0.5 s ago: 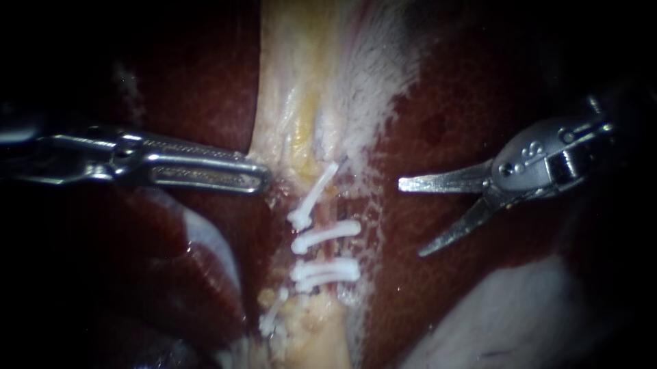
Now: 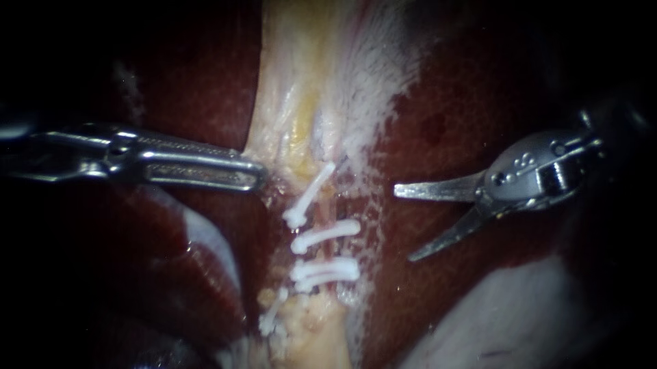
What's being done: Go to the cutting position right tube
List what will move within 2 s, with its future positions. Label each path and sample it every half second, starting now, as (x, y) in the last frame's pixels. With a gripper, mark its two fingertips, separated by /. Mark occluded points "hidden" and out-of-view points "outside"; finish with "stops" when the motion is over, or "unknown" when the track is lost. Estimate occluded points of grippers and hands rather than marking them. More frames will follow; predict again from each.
pale yellowish gallbladder tissue: (304, 100) (283, 107) (271, 107) stops
thin white surgical clip: (309, 197) (264, 186) (250, 190) stops
left gripper: (266, 171)/(261, 184) (224, 131)/(219, 150) (206, 132)/(200, 153) (207, 134)/(201, 155) (208, 137)/(202, 158)
right gripper: (395, 190)/(411, 258) (364, 233)/(373, 293) (347, 242)/(357, 296) (334, 245)/(334, 278) (314, 257)/(313, 271)

